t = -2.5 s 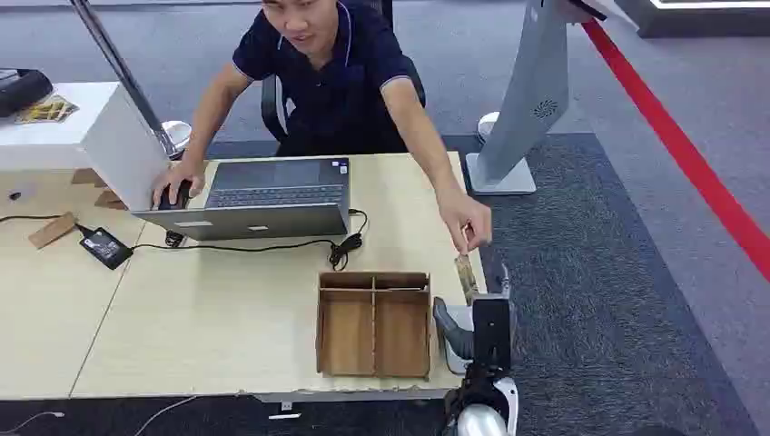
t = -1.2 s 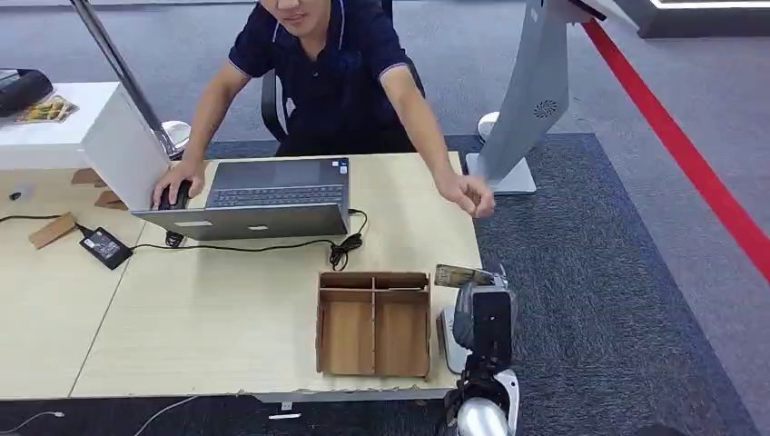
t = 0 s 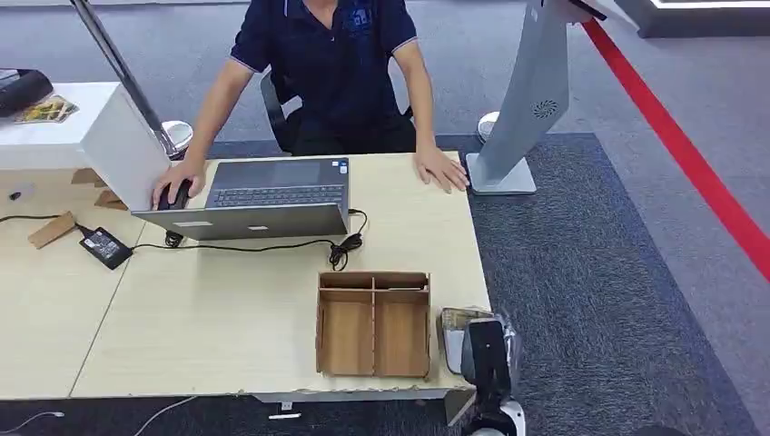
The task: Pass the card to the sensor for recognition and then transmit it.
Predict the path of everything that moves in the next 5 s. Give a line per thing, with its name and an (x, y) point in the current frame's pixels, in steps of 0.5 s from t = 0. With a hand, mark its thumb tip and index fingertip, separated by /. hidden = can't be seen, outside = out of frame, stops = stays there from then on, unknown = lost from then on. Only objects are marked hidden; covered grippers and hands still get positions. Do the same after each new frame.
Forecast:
yellow printed card: (463, 319) (463, 324) (462, 328) (461, 319) (459, 285) (449, 260) (435, 228) (421, 193) (413, 162) (424, 156) (430, 154)
robot hand: (470, 324)/(476, 312) (470, 329)/(477, 317) (469, 334)/(477, 323) (468, 324)/(476, 313) (468, 291)/(473, 278) (463, 264)/(466, 253) (449, 263)/(472, 241) (434, 267)/(482, 232) (420, 274)/(487, 228) (414, 284)/(475, 234) (409, 292)/(463, 235)
human hand on the right: (427, 183)/(449, 191) (436, 193)/(457, 200) (445, 202)/(465, 209) (449, 206)/(468, 212) (447, 202)/(462, 219) (413, 222)/(439, 240) (399, 207)/(424, 220) (393, 180)/(412, 190) (393, 158)/(407, 163) (411, 157)/(424, 154) (428, 159)/(438, 152)

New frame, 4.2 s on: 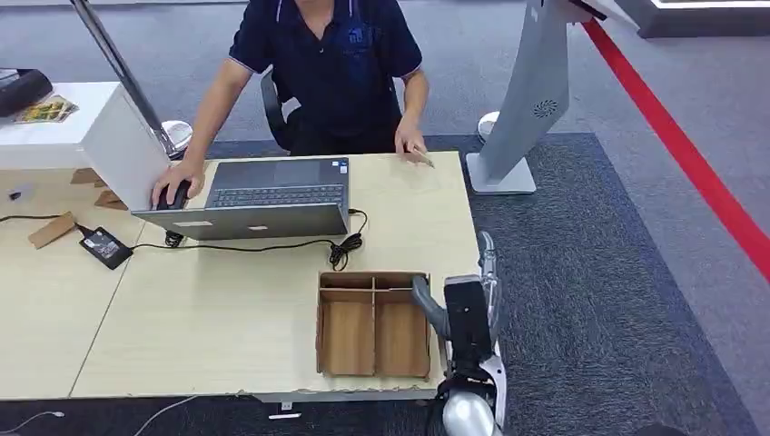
robot hand: (417, 279)/(482, 234) (412, 287)/(470, 234) (407, 295)/(459, 235) (404, 299)/(450, 239) (397, 305)/(440, 245) (390, 306)/(431, 242) (384, 305)/(425, 237) (390, 302)/(432, 240) (397, 301)/(440, 244) stops
human hand on the right: (401, 155)/(416, 155) (418, 157)/(430, 153) (431, 159)/(440, 152) (430, 161)/(438, 156) (428, 165)/(431, 168) (424, 158)/(420, 166) stops

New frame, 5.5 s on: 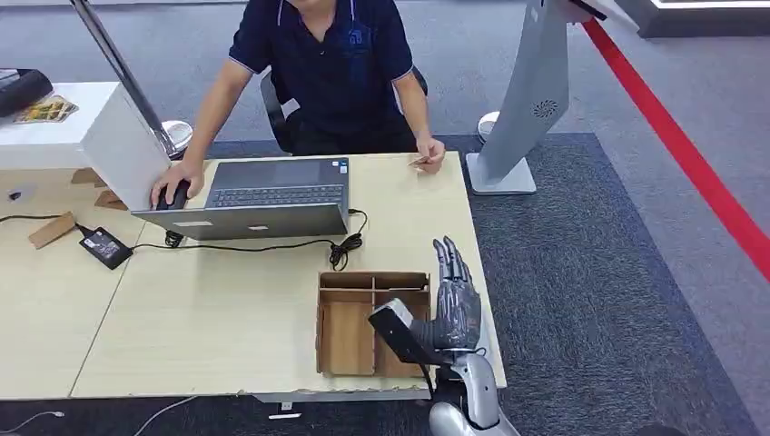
robot hand: (393, 302)/(436, 241) (396, 300)/(439, 239) (397, 298)/(440, 239) (398, 296)/(440, 238) (402, 295)/(437, 244) (408, 294)/(429, 254) (415, 291)/(422, 265) (415, 290)/(425, 259) (413, 291)/(427, 257) (413, 291)/(424, 260) (406, 291)/(417, 259)

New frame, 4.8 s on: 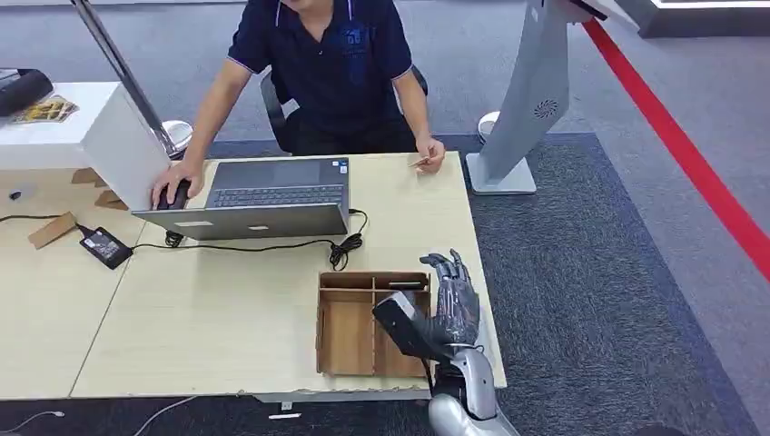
yellow printed card: (422, 163) (424, 163) (422, 161) (422, 161) (422, 161) (423, 162) (431, 165) (437, 174) (427, 210) (416, 207) (392, 184)
dark printed card: (405, 285) (405, 285) (405, 285) (405, 283) (407, 287) (433, 255) (503, 218) (491, 219) (434, 226) (419, 219) (392, 184)
robot hand: (408, 291)/(420, 259) (403, 289)/(413, 260) (402, 290)/(411, 260) (409, 285)/(409, 276) (411, 284)/(407, 277) (443, 260)/(441, 251) (515, 230)/(515, 222) (504, 229)/(504, 221) (455, 226)/(452, 218) (432, 231)/(448, 206) (415, 246)/(481, 189)
human hand on the right: (427, 159)/(422, 166) (427, 159)/(424, 166) (426, 159)/(422, 165) (426, 159)/(422, 165) (426, 159)/(422, 165) (427, 159)/(425, 163) (431, 162)/(438, 158) (434, 174)/(445, 173) (428, 220)/(451, 218) (411, 210)/(431, 216) (392, 183)/(397, 189)

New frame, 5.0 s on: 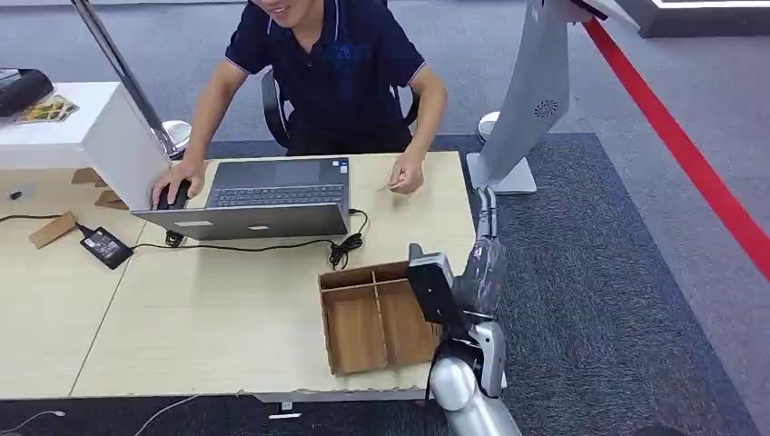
yellow printed card: (392, 184) (407, 172) (403, 178) (401, 174) (400, 170) (398, 166) (402, 165) (405, 164) (407, 170) stops
dark printed card: (392, 184) (407, 173) (403, 178) (401, 174) (400, 170) (398, 166) (402, 166) (405, 166) (407, 171) stops
robot hand: (415, 246)/(481, 189) (431, 284)/(498, 234) (458, 303)/(526, 258) (462, 311)/(527, 276) (465, 318)/(528, 295) (468, 325)/(529, 313) (465, 320)/(528, 303) (463, 314)/(527, 292) (452, 313)/(519, 280) (451, 312)/(513, 272) (471, 307)/(488, 290)
human hand on the right: (392, 183)/(397, 189) (401, 172)/(411, 172) (402, 172)/(403, 184) (399, 165)/(401, 181) (395, 157)/(400, 178) (392, 149)/(398, 175) (393, 153)/(403, 174) (394, 156)/(408, 174) (399, 162)/(412, 177) (403, 171)/(411, 181) (408, 166)/(413, 177)

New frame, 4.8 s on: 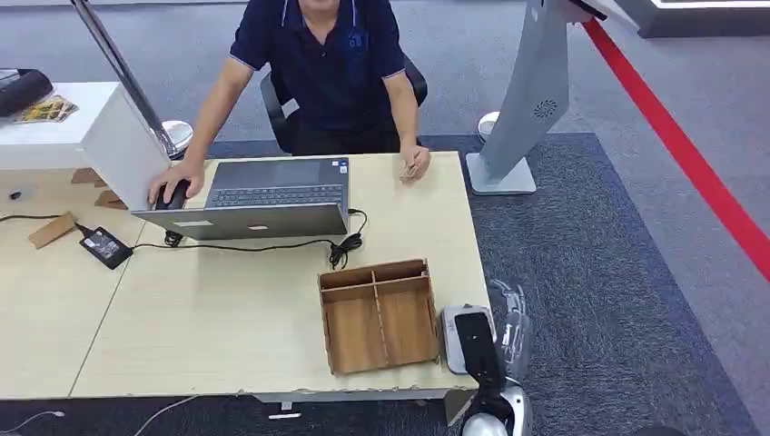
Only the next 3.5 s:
yellow printed card: (409, 172) (414, 171) (398, 169) (392, 167) stops
dark printed card: (409, 172) (414, 172) (398, 170) (392, 167) stops
robot hand: (466, 306)/(491, 282) (480, 308)/(482, 301) (467, 311)/(512, 291) (460, 314)/(523, 287) (457, 316)/(521, 288) stops
human hand on the right: (408, 166)/(410, 178) (409, 165)/(416, 176) (388, 164)/(397, 171) (376, 158)/(386, 167) (374, 151)/(383, 164) (377, 153)/(386, 160) (382, 158)/(392, 167) (390, 164)/(400, 180)

